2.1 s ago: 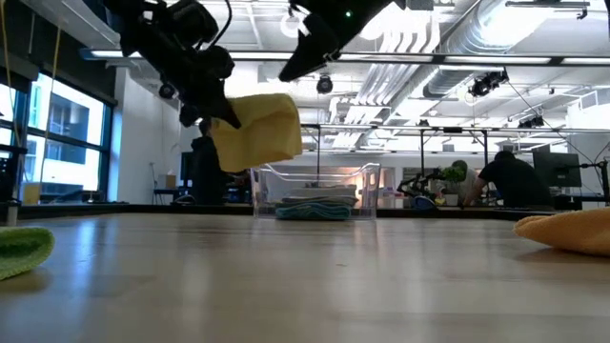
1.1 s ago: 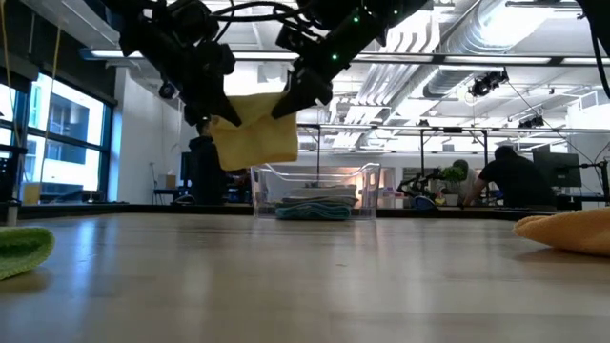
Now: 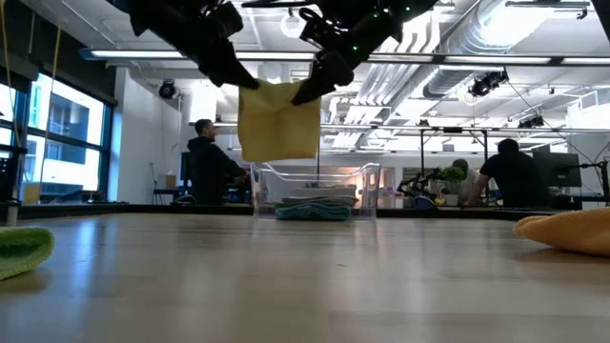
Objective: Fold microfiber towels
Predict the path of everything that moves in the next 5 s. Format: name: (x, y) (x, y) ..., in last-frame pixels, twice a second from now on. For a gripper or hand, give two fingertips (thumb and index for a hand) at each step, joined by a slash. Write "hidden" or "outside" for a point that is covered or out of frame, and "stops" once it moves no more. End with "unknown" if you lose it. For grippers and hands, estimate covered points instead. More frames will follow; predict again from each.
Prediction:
yellow microfiber towel: (278, 121) (296, 129) (310, 150) (307, 173) (319, 181) (322, 188) stops
hand on the left: outside outside outside outside outside outside outside outside outside (33, 84)/(30, 96) (35, 143)/(64, 148)
robot's left gripper: (256, 87)/(256, 87) (270, 107)/(270, 107) (286, 139)/(286, 139) (282, 154)/(282, 154) (275, 161)/(280, 161) (272, 144)/(275, 144) (259, 124)/(259, 124) (260, 122)/(260, 122) (283, 148)/(283, 148) (309, 166)/(309, 166) (305, 180)/(305, 180)
robot's right gripper: (293, 102)/(293, 102) (310, 109)/(310, 109) (319, 129)/(319, 129) (316, 151)/(316, 151) (331, 171)/(332, 173) (334, 158)/(343, 160) (313, 187)/(314, 187) (307, 173)/(308, 173) (324, 181)/(324, 181) (321, 192)/(321, 192) (321, 193)/(321, 193)

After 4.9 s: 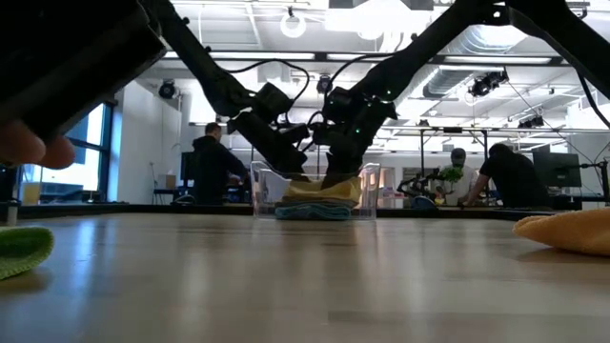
orange microfiber towel: (574, 232) (574, 232) (574, 232) (574, 232) (574, 232) (574, 232) (574, 232) (574, 232) (574, 232) (574, 232) (559, 218)
hand on the left: (38, 152)/(67, 156) (24, 105)/(53, 114) (11, 112)/(50, 127) (8, 147)/(31, 154) (29, 54)/(17, 69) outside outside outside outside outside outside
robot's left gripper: (306, 180)/(306, 180) (298, 177)/(298, 177) (307, 176)/(307, 176) (299, 188)/(299, 188) (302, 161)/(302, 161) (294, 185)/(294, 185) (290, 183)/(290, 183) (288, 143)/(288, 143) (266, 136)/(266, 136) (257, 135)/(255, 133) (248, 134)/(244, 132)
robot's right gripper: (321, 192)/(321, 192) (320, 178)/(320, 178) (318, 193)/(318, 193) (322, 196)/(322, 196) (323, 166)/(323, 166) (328, 195)/(328, 195) (330, 193)/(330, 193) (313, 147)/(313, 147) (361, 131)/(361, 131) outside/(590, 163) outside

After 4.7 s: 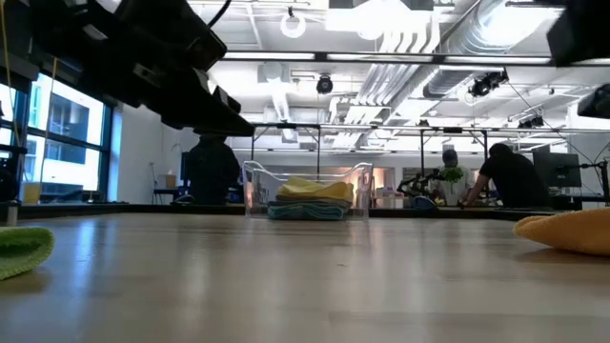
orange microfiber towel: (574, 232) (550, 209) (450, 201) (356, 217) (347, 221) (343, 216) (339, 211) (355, 176) (341, 169) (332, 165) (331, 149)
robot's left gripper: (253, 135)/(249, 132) (235, 145)/(235, 144) (219, 162)/(219, 162) (248, 129)/(245, 126) (325, 174)/(325, 179) (351, 210)/(348, 217) (342, 135)/(342, 135) (333, 61)/(333, 61) (325, 43)/(325, 43) (323, 44)/(323, 44) (315, 46)/(315, 46)
robot's right gripper: outside outside (406, 158)/(406, 159) (354, 122)/(362, 136) (409, 153)/(410, 164) (421, 137)/(419, 149) (440, 104)/(437, 116) (407, 118)/(409, 128) (398, 109)/(401, 126) (352, 191)/(367, 195) (354, 161)/(355, 161)

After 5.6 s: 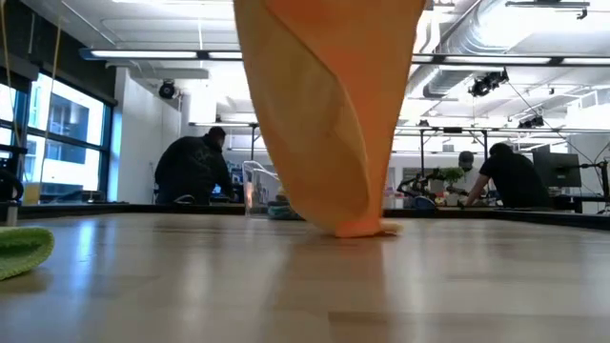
orange microfiber towel: (330, 98) (315, 117) (300, 136) (288, 162) (283, 187) (281, 190) (281, 187) (282, 183) (280, 188) (277, 194) (275, 204)
robot's left gripper: outside outside outside (200, 54)/(200, 54) (203, 119)/(203, 119) (158, 121)/(158, 121) (117, 152)/(117, 152) (192, 119)/(192, 119) (211, 135)/(211, 135) (185, 136)/(185, 136) (130, 165)/(128, 166)
robot's right gripper: outside outside outside (424, 60)/(424, 60) (397, 125)/(397, 125) (430, 112)/(430, 112) (449, 195)/(449, 195) (415, 104)/(415, 104) (393, 130)/(393, 130) (413, 106)/(413, 106) (461, 166)/(460, 165)

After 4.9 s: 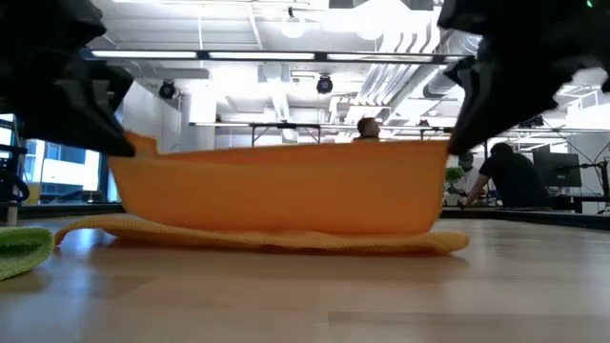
orange microfiber towel: (275, 198) (271, 225) (271, 232) (274, 231) (292, 229) (297, 229) (299, 231) (324, 235) (337, 236) (345, 235) (366, 235)
robot's left gripper: (137, 156)/(137, 156) (125, 150)/(101, 155) (167, 161)/(166, 162) (184, 219)/(184, 219) (189, 230)/(189, 230) (171, 219)/(171, 219) (181, 208)/(181, 208) (183, 233)/(183, 233) (188, 215)/(188, 215) (222, 218)/(222, 218) (208, 238)/(208, 238)
robot's right gripper: (454, 153)/(454, 153) (480, 155)/(461, 156) (395, 152)/(394, 153) (372, 234)/(372, 234) (367, 191)/(367, 191) (373, 139)/(373, 139) (413, 236)/(413, 235) (467, 228)/(467, 228) (420, 143)/(420, 143) (380, 221)/(380, 221) (482, 252)/(482, 252)

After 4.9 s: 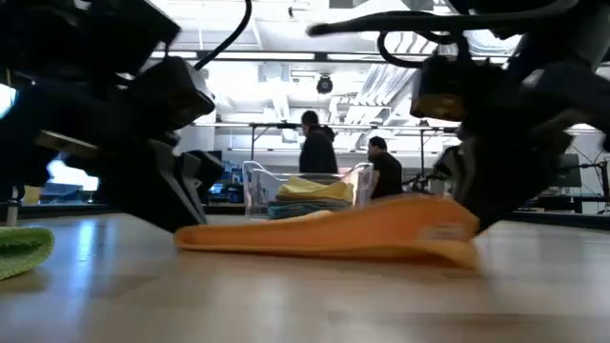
orange microfiber towel: (351, 233) (427, 239) (427, 239) (427, 239) (424, 233) (419, 224) (419, 224) (421, 217) (419, 186) (407, 163) (395, 175)
green microfiber towel: (22, 251) (22, 251) (22, 251) (30, 252) (35, 254) stops
robot's left gripper: (206, 245)/(206, 245) (245, 237)/(245, 237) (273, 195)/(245, 217) (296, 233)/(272, 258) (311, 200)/(310, 200) (332, 172)/(332, 172) (330, 173)/(330, 173) (326, 179)/(326, 179) (313, 136)/(313, 136) (274, 90)/(274, 90) (297, 145)/(297, 145)
robot's right gripper: (459, 254)/(459, 254) (504, 183)/(502, 183) (555, 162)/(520, 170) (556, 159)/(519, 169) (569, 127)/(527, 147) outside/(542, 232) (554, 263)/(528, 237) (557, 261)/(542, 248) (567, 205)/(564, 203) (530, 95)/(530, 95) (441, 141)/(441, 141)

